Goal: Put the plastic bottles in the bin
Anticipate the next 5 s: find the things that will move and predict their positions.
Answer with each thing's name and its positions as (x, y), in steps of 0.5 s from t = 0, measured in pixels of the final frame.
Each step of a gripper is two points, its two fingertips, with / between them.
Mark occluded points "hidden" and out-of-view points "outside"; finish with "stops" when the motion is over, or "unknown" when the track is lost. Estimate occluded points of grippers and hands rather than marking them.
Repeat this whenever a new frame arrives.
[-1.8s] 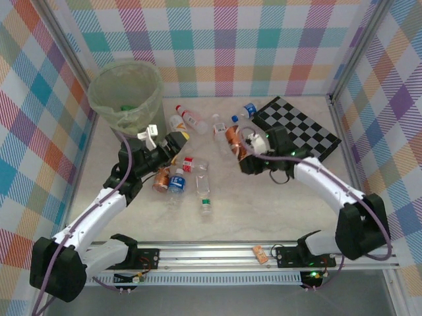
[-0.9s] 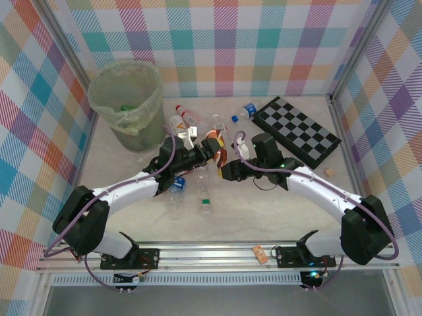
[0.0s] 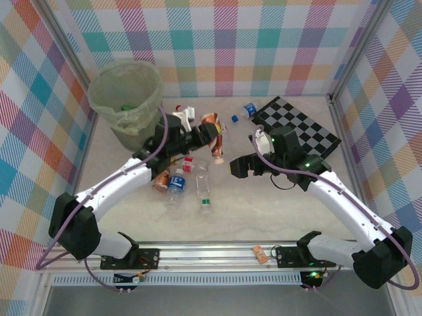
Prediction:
brown coffee bottle: (214, 136) (152, 83) (117, 65) (134, 84) (140, 96) hidden hidden hidden hidden hidden hidden
robot's left gripper: (210, 133)/(217, 129) (147, 81)/(155, 75) (110, 65)/(119, 57) (128, 83)/(138, 79) (138, 101)/(147, 98) (135, 105)/(152, 99) (126, 92)/(146, 86) (118, 110)/(140, 103) (152, 148)/(173, 145) (152, 157)/(172, 152) (151, 157)/(172, 151)
robot's right gripper: (231, 166)/(248, 160) (240, 178)/(260, 175) (244, 184)/(264, 181) (245, 187)/(266, 184) (246, 185)/(267, 182) (251, 182)/(274, 179) (255, 172)/(278, 172) (249, 133)/(271, 143) (234, 102)/(251, 116) (234, 108)/(247, 124) (234, 108)/(243, 121)

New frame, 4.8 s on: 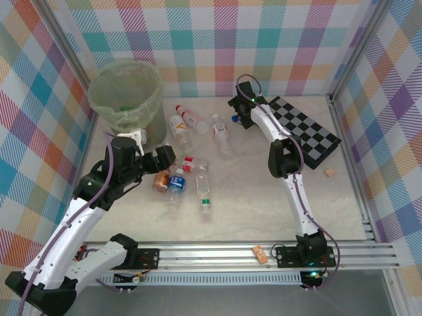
blue-label bottle with blue cap: (247, 111) (248, 112) (248, 112) (239, 117) (231, 122) (221, 132) (212, 140) (189, 108) (163, 80) (126, 64) hidden
robot's left gripper: (151, 157)/(172, 151) (151, 157)/(172, 151) (154, 154)/(175, 148) (165, 145)/(184, 136) (192, 137)/(204, 127) (204, 139)/(217, 129) (209, 136)/(218, 131) (206, 119)/(215, 115) (147, 71)/(156, 65) (117, 61)/(127, 55) (131, 88)/(140, 84)
robot's right gripper: (234, 106)/(244, 122) (236, 111)/(242, 120) (236, 113)/(243, 120) (235, 104)/(245, 109) (228, 137)/(235, 135) (216, 156)/(220, 153) (213, 158)/(217, 154) (216, 158)/(226, 151) (237, 159)/(252, 153) (240, 166)/(257, 162) (242, 167)/(259, 164)

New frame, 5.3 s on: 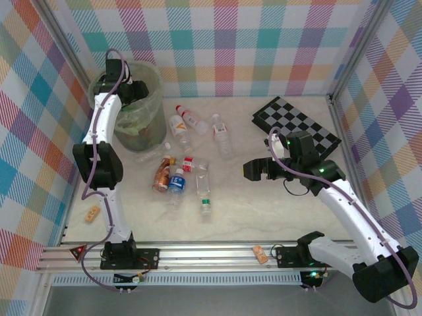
clear bottle with red-and-white label: (222, 136) (222, 136) (222, 136) (222, 136) (222, 136) (222, 136) (224, 133) (222, 134) (214, 141) (211, 138) (208, 134)
robot's left gripper: (135, 95)/(144, 92) (133, 99)/(150, 93) (120, 84)/(141, 78) (141, 117)/(162, 114) (167, 164)/(186, 160) (168, 166)/(184, 159) (171, 163)/(187, 154) (185, 149)/(198, 137) (204, 144)/(217, 132) (207, 142)/(214, 134) (207, 134)/(214, 127)
robot's right gripper: (243, 170)/(260, 166) (244, 170)/(262, 167) (245, 170)/(265, 168) (228, 158)/(250, 154) (213, 148)/(234, 143) (219, 150)/(234, 146) (224, 150)/(235, 147) (223, 154)/(232, 151) (214, 169)/(222, 166) (211, 169)/(221, 166) (213, 167)/(231, 160)

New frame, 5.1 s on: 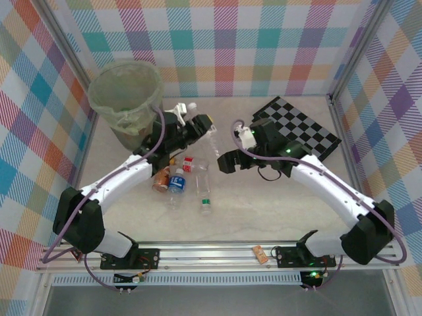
clear bottle with red-and-white label: (207, 134) (151, 81) (116, 67) (125, 81) (130, 93) (130, 91) stops
clear bottle with green label: (204, 192) (204, 192) (204, 192) (204, 192) (204, 192) (204, 192) (204, 192) (204, 192) (204, 192) (204, 191) (200, 159)
robot's left gripper: (203, 127)/(210, 120) (140, 70)/(148, 62) (102, 51)/(113, 43) (117, 76)/(130, 72) (120, 90)/(141, 86) (110, 80)/(134, 76) (130, 93)/(160, 94) (185, 180)/(207, 180) (196, 188)/(215, 185) (198, 188)/(211, 186) (204, 162)/(217, 162)
robot's right gripper: (220, 163)/(239, 156) (237, 171)/(259, 165) (238, 172)/(259, 166) (239, 174)/(260, 167) (237, 174)/(259, 167) (239, 171)/(261, 166) (249, 160)/(271, 161) stops

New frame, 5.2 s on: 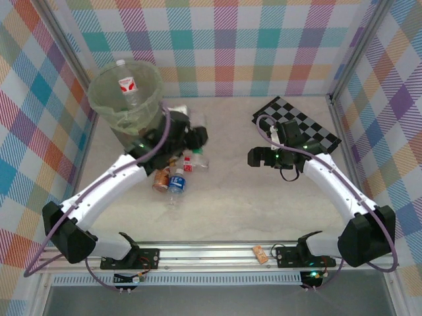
clear bottle with red-and-white label: (130, 90) (127, 91) (124, 93) (121, 94) (120, 96) stops
clear bottle with green label: (198, 138) (179, 123) (160, 108) (141, 93) (142, 97) stops
blue-label bottle with white cap: (176, 188) (176, 188) (176, 188) (176, 188) (176, 188) (176, 188) (176, 188) (176, 188) (177, 186) (178, 181) (176, 166)
robot's left gripper: (189, 134)/(202, 133) (128, 76)/(139, 70) (125, 65)/(135, 61) (135, 85)/(145, 80) (132, 89)/(149, 83) (115, 70)/(137, 65) (129, 112)/(152, 110) (159, 180)/(179, 178) (168, 190)/(186, 188) (173, 193)/(188, 193) (175, 175)/(188, 175)
robot's right gripper: (252, 160)/(274, 161) (255, 165)/(277, 167) (256, 167)/(278, 168) (256, 168)/(278, 169) (255, 168)/(277, 170) (254, 168)/(275, 169) (252, 167)/(274, 168) (250, 165)/(271, 167) (248, 165)/(269, 167) (247, 166)/(267, 168) (245, 163)/(266, 165)

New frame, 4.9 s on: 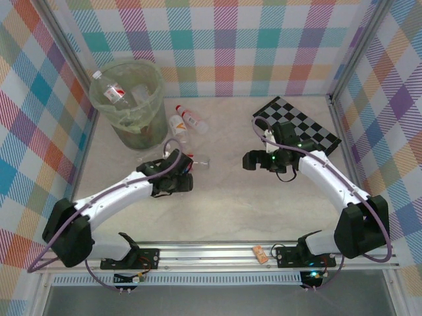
blue-label bottle with white cap: (179, 178) (162, 117) (129, 73) (131, 79) (133, 84) (135, 95) (135, 100) stops
robot's left gripper: (174, 184)/(187, 183) (157, 125)/(171, 124) (125, 83)/(137, 77) (130, 87)/(140, 82) (130, 92)/(142, 86) (126, 92)/(145, 84) (114, 79)/(137, 72) (121, 86)/(150, 87) (145, 142)/(171, 148) (141, 177)/(163, 176) (151, 179)/(170, 178)
robot's right gripper: (246, 165)/(266, 167) (245, 162)/(265, 164) (249, 166)/(270, 168) (251, 170)/(272, 172) (252, 172)/(273, 174) (252, 172)/(273, 174) (250, 168)/(271, 171) (250, 166)/(271, 170) (250, 163)/(271, 167) (246, 162)/(265, 168) (243, 161)/(262, 167)

